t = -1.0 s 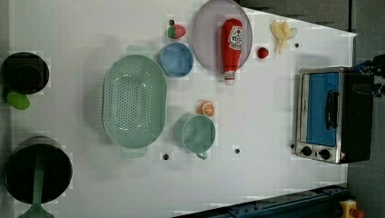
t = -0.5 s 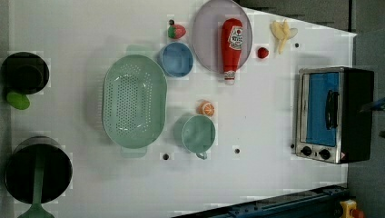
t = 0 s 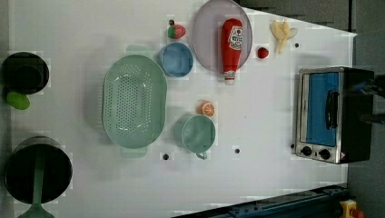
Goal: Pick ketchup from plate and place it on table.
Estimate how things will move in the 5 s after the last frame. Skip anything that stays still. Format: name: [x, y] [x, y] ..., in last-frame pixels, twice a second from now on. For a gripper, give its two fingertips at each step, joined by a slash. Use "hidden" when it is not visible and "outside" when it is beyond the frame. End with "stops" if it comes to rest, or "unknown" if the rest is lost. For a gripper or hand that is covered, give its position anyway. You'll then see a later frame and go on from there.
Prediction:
red ketchup bottle: [232, 49] [232, 49] [232, 49] [232, 49] [232, 49] [233, 46] [237, 40] [274, 43] [318, 61] [335, 90] [298, 107]
robot gripper: [352, 89]/[360, 118] [288, 80]/[305, 97] [246, 73]/[267, 80] [229, 61]/[250, 64] [219, 54]/[239, 56] [218, 51]/[237, 52] [223, 45]/[240, 47] [258, 45]/[276, 47] [301, 61]/[320, 64] [319, 89]/[338, 92] [284, 107]/[301, 110]

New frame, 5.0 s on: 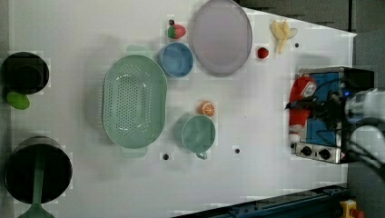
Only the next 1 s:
red ketchup bottle: [300, 107] [273, 114] [253, 114]
robot gripper: [286, 106]/[303, 109] [260, 113]/[277, 116] [253, 110]/[270, 120]

